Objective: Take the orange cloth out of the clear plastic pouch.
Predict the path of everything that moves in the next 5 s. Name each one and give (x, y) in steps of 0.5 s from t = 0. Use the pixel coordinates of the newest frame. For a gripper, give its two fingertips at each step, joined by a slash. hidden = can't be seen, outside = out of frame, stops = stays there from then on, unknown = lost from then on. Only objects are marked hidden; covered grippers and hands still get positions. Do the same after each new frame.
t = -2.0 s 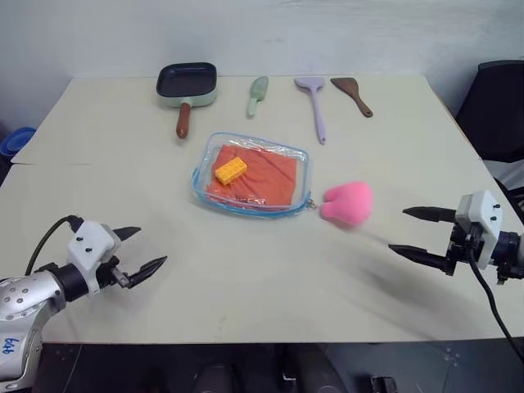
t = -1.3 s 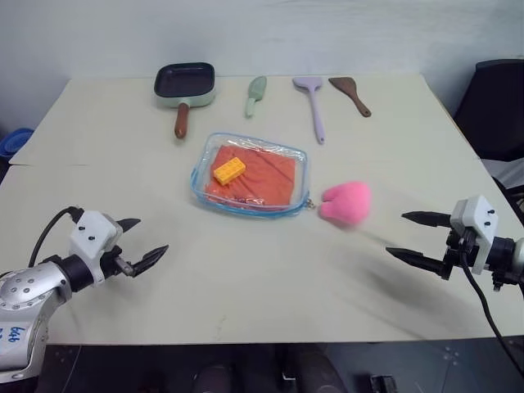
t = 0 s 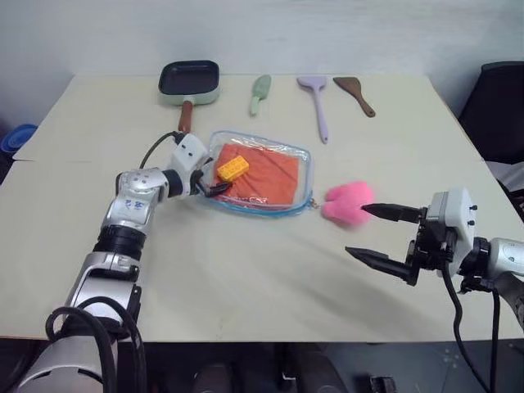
yellow toy brick: (231, 170) (234, 167) (151, 174) (81, 241) (79, 243) (75, 245) hidden (78, 244) (74, 245) (72, 246) hidden
clear plastic pouch with blue trim: (256, 174) (256, 174) (249, 174) (264, 174) (262, 174) (260, 174) (260, 174) (266, 177) (258, 196) (256, 204) (255, 214)
orange cloth: (256, 174) (256, 174) (250, 175) (264, 175) (262, 175) (259, 175) (259, 175) (264, 178) (257, 197) (255, 205) (254, 215)
pink plush keychain: (348, 203) (348, 203) (344, 202) (358, 206) (358, 206) (354, 205) (354, 205) (355, 205) (351, 206) (347, 211) (346, 214)
left gripper: (213, 159)/(232, 184) (229, 161)/(242, 174) (146, 171)/(162, 182) (84, 236)/(101, 231) (133, 189)/(164, 219) (195, 178)/(200, 203) (215, 173)/(215, 201) (219, 199)/(220, 205) (210, 217)/(211, 224) (208, 223)/(212, 236) (204, 223)/(211, 243)
right gripper: (361, 207)/(345, 248) (360, 205)/(342, 245) (343, 209)/(332, 255) (319, 210)/(317, 255) (323, 214)/(320, 258) (338, 219)/(327, 260) (343, 216)/(328, 256) (342, 215)/(328, 255) (341, 218)/(329, 259) (350, 211)/(333, 246) (365, 201)/(341, 221)

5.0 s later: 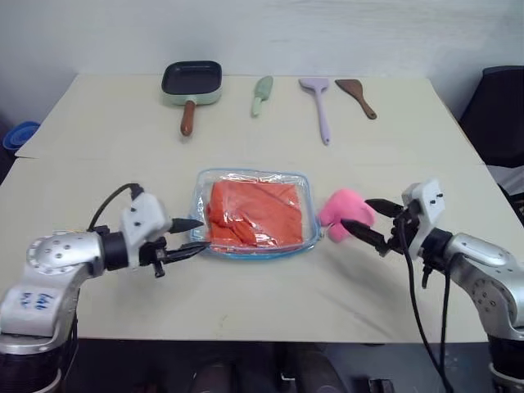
clear plastic pouch with blue trim: (255, 214) (255, 214) (255, 214) (254, 213) (252, 213) (246, 205) stops
orange cloth: (254, 215) (254, 215) (254, 215) (253, 215) (251, 214) (246, 206) stops
pink plush keychain: (346, 214) (344, 214) (345, 210) (325, 241) (300, 278) (297, 269) (299, 268) (299, 268) (303, 267) (307, 264) (308, 263)
left gripper: (204, 223)/(211, 243) (204, 222)/(210, 244) (214, 219)/(221, 240) (232, 225)/(237, 246) (249, 232)/(251, 252) (249, 236)/(251, 257) (266, 239)/(270, 257) (283, 247)/(288, 260) (275, 261)/(278, 270) (287, 266)/(288, 271) (285, 266)/(287, 271)
right gripper: (365, 201)/(341, 221) (362, 211)/(347, 218) (360, 208)/(354, 214) (336, 234)/(334, 241) (306, 266)/(309, 273) (306, 254)/(312, 281) (322, 237)/(327, 283) (333, 220)/(338, 268) (333, 215)/(338, 260) (329, 210)/(334, 254) (327, 214)/(334, 255)

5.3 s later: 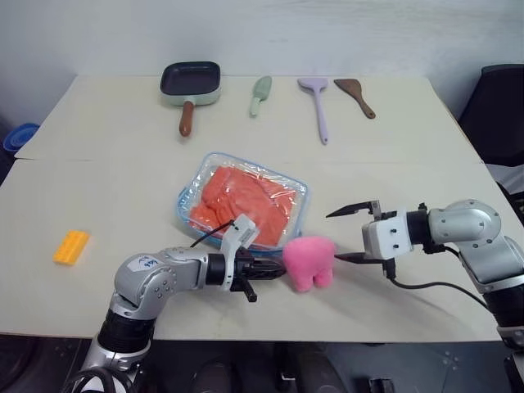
pink plush keychain: (309, 262) (309, 261) (314, 259) (314, 258) (310, 261) (305, 265) (300, 268) (297, 266) (289, 266) (278, 269) (282, 271)
left gripper: (284, 266)/(286, 271) (291, 259)/(293, 267) (297, 252)/(300, 262) (300, 254)/(303, 260) (296, 258)/(299, 263) (290, 262)/(293, 266) (286, 265)/(288, 269) (284, 264)/(287, 268) (277, 268)/(279, 272) (264, 276)/(266, 279) (268, 277)/(270, 280)
right gripper: (326, 216)/(333, 255) (319, 220)/(328, 261) (319, 222)/(326, 264) (318, 222)/(325, 263) (313, 222)/(320, 259) (304, 224)/(311, 252) (294, 228)/(301, 247) (288, 233)/(293, 243) (284, 235)/(286, 238) (284, 232)/(286, 234) (281, 232)/(287, 243)

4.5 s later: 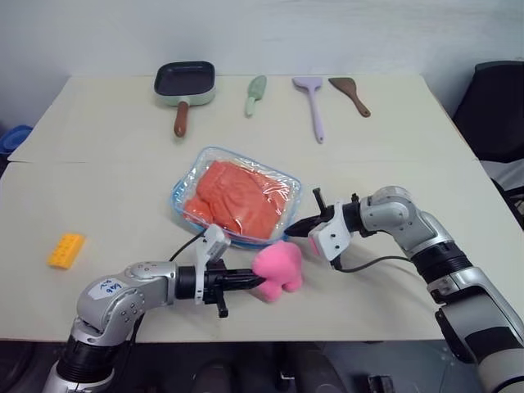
clear plastic pouch with blue trim: (237, 198) (236, 199) (236, 199) (238, 197) (243, 197) (249, 199) (256, 200) (259, 203) (258, 204) (260, 205) (263, 205)
orange cloth: (237, 200) (235, 201) (235, 201) (237, 199) (243, 199) (249, 200) (256, 202) (259, 205) (258, 206) (260, 206) (264, 205)
pink plush keychain: (278, 269) (282, 271) (284, 270) (270, 268) (243, 262) (205, 251) (167, 240) (150, 233) (157, 233) (163, 233) (168, 233)
left gripper: (264, 276)/(266, 279) (268, 277)/(270, 280) (269, 277)/(271, 280) (255, 278)/(258, 281) (229, 273)/(231, 277) (190, 261)/(193, 264) (151, 249)/(154, 251) (127, 237)/(134, 240) (116, 226)/(134, 232) (143, 209)/(159, 227) (193, 190)/(201, 225)
right gripper: (284, 232)/(286, 234) (281, 232)/(287, 243) (277, 235)/(281, 243) (281, 231)/(283, 233) (291, 223)/(293, 225) (300, 221)/(302, 224) (310, 220)/(311, 222) (318, 216)/(321, 226) (328, 203)/(333, 233) (326, 207)/(327, 247) (316, 223)/(309, 266)

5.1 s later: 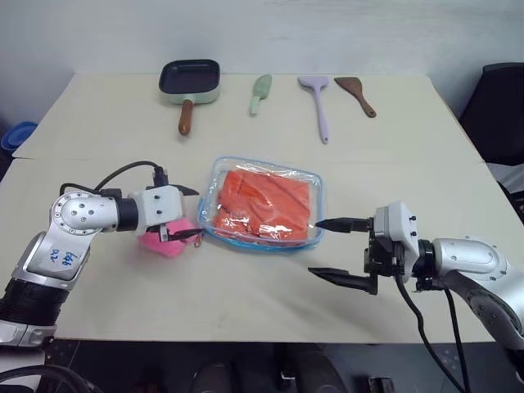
clear plastic pouch with blue trim: (262, 205) (264, 205) (271, 205) (278, 205) (282, 205) (282, 205) (284, 201) (282, 196) (278, 196) stops
orange cloth: (263, 205) (264, 205) (271, 205) (278, 204) (281, 204) (281, 204) (283, 201) (282, 197) stops
pink plush keychain: (167, 233) (166, 233) (181, 235) (196, 238) (202, 239) (201, 240) (205, 240) (210, 240) stops
left gripper: (200, 194)/(204, 230) (220, 205)/(217, 233) (230, 213)/(229, 233) (239, 222)/(240, 233) (244, 228)/(241, 242) (238, 224)/(237, 240) (239, 224)/(242, 229) (242, 214)/(245, 219) (242, 220)/(245, 225) stops
right gripper: (314, 224)/(308, 269) (318, 220)/(309, 264) (312, 225)/(305, 258) (306, 229)/(300, 252) (302, 235)/(298, 252) (308, 240)/(304, 257) (309, 241)/(305, 258) (302, 205)/(292, 242) (293, 213)/(291, 223) (292, 214)/(285, 233) (289, 213)/(282, 233)

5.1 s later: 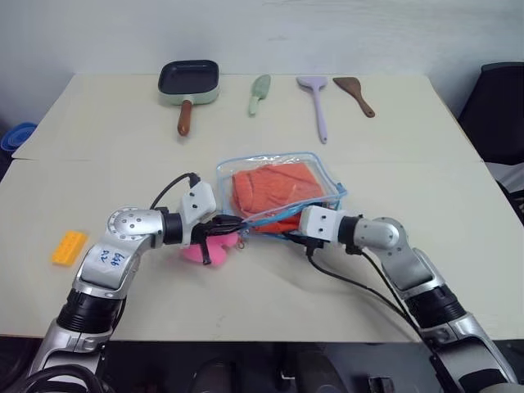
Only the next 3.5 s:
clear plastic pouch with blue trim: (278, 196) (277, 193) (286, 196) (291, 191) (299, 196) (288, 192) (272, 203) (275, 218)
orange cloth: (278, 196) (276, 192) (284, 209) (287, 211) (302, 242) (356, 263) (388, 229) (391, 205)
pink plush keychain: (209, 242) (210, 242) (211, 240) (219, 236) (225, 235) (216, 232) (202, 261) (198, 275)
left gripper: (244, 219)/(247, 224) (243, 219)/(246, 223) (242, 210)/(245, 214) (255, 201)/(259, 206) (249, 205)/(252, 209) (233, 201)/(237, 206) (225, 236)/(228, 241) (226, 247)/(225, 255)
right gripper: (288, 213)/(281, 233) (287, 210)/(285, 217) (297, 226)/(299, 229) (294, 227)/(296, 230) (303, 257)/(305, 260) (371, 267)/(373, 269) (395, 237)/(396, 242) (401, 227)/(398, 231)

